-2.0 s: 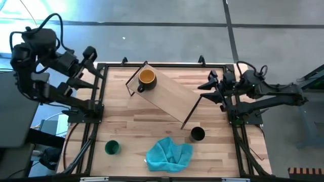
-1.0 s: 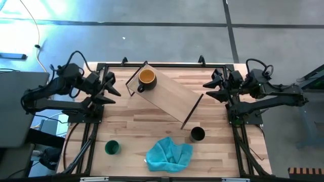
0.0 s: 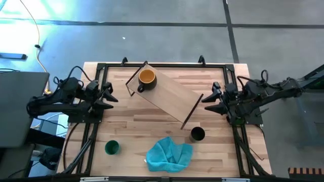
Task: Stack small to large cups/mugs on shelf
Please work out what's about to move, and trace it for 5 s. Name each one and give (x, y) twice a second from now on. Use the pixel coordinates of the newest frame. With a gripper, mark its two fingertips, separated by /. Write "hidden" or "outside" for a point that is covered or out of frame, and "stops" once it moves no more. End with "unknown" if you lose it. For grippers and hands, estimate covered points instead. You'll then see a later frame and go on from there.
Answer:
robot's left gripper: (118, 101)/(114, 106) (107, 99)/(103, 104) (109, 101)/(105, 105) (109, 101)/(105, 105) (110, 101)/(105, 106) stops
robot's right gripper: (204, 108)/(201, 102) (204, 115)/(202, 111) (205, 121)/(205, 118) (204, 128)/(205, 124) (201, 130)/(202, 125) (199, 129)/(201, 125) (199, 129)/(200, 125) (199, 130)/(201, 125) (199, 130)/(201, 125) (200, 130)/(202, 125) (199, 132)/(200, 130)

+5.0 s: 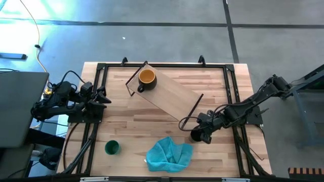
dark grey cup: (196, 135) (196, 139) (198, 136) (199, 133) (199, 124) (198, 115) (195, 105) (183, 96) (176, 92) (171, 91) (167, 90)
robot's right gripper: (199, 132)/(200, 130) (199, 131)/(199, 131) (201, 128)/(201, 128) (203, 125)/(203, 125) (203, 115)/(203, 115) (204, 105)/(204, 105) (200, 96)/(200, 96) (188, 86)/(188, 86) (180, 82)/(180, 82) (174, 82)/(174, 82) (171, 82)/(171, 82)

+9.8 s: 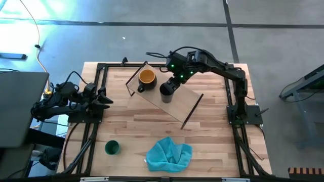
robot's left gripper: (113, 103)/(110, 107) (113, 103)/(110, 107) (112, 110)/(109, 113) (110, 116)/(107, 118) (107, 122)/(104, 124) (103, 126)/(101, 127) (104, 127)/(102, 128) (109, 124)/(108, 124) (102, 111)/(101, 112) (103, 106)/(102, 108) (96, 97)/(94, 99)
robot's right gripper: (170, 86)/(173, 84) (175, 87)/(178, 84) (180, 109)/(180, 105) (174, 127)/(173, 122) (172, 128)/(171, 124) (163, 128)/(163, 124) (162, 122)/(162, 117) (162, 119)/(162, 114) (162, 115)/(162, 111) (164, 115)/(164, 111) (157, 114)/(156, 110)

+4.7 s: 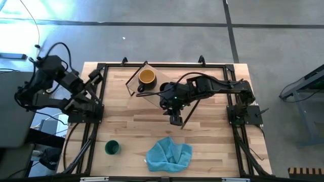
robot's left gripper: (101, 103)/(99, 104) (93, 93)/(92, 95) (97, 99)/(96, 101) (108, 103)/(107, 105) (117, 116)/(116, 118) (113, 130)/(111, 132) (105, 134)/(104, 136) (106, 139)/(105, 140) (109, 139)/(109, 140) (111, 140)/(111, 141) (112, 139)/(112, 141)
robot's right gripper: (164, 114)/(164, 110) (152, 117)/(151, 113) (147, 113)/(146, 109) (148, 102)/(147, 98) (156, 93)/(155, 89) (166, 94)/(165, 89) (189, 86)/(188, 82) (200, 84)/(199, 79) stops

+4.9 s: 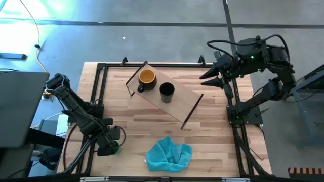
small green cup: (112, 148) (115, 147) (117, 146) (119, 145) (135, 134) (139, 138) (142, 135) stops
robot's left gripper: (112, 139)/(112, 141) (112, 140)/(112, 141) (113, 139)/(113, 141) (119, 138)/(119, 138) (133, 128)/(133, 128) (137, 129)/(137, 129) (141, 128)/(141, 128) (140, 128)/(140, 128) (140, 126)/(141, 130) (135, 127)/(135, 131) (130, 123)/(130, 128)
robot's right gripper: (200, 84)/(199, 80) (201, 85)/(199, 80) (201, 85)/(199, 80) (200, 85)/(199, 80) (200, 86)/(199, 82) (201, 88)/(200, 84) (201, 88)/(200, 84) (201, 88)/(200, 84) (201, 89)/(200, 84) (192, 104)/(191, 100) (187, 107)/(186, 102)

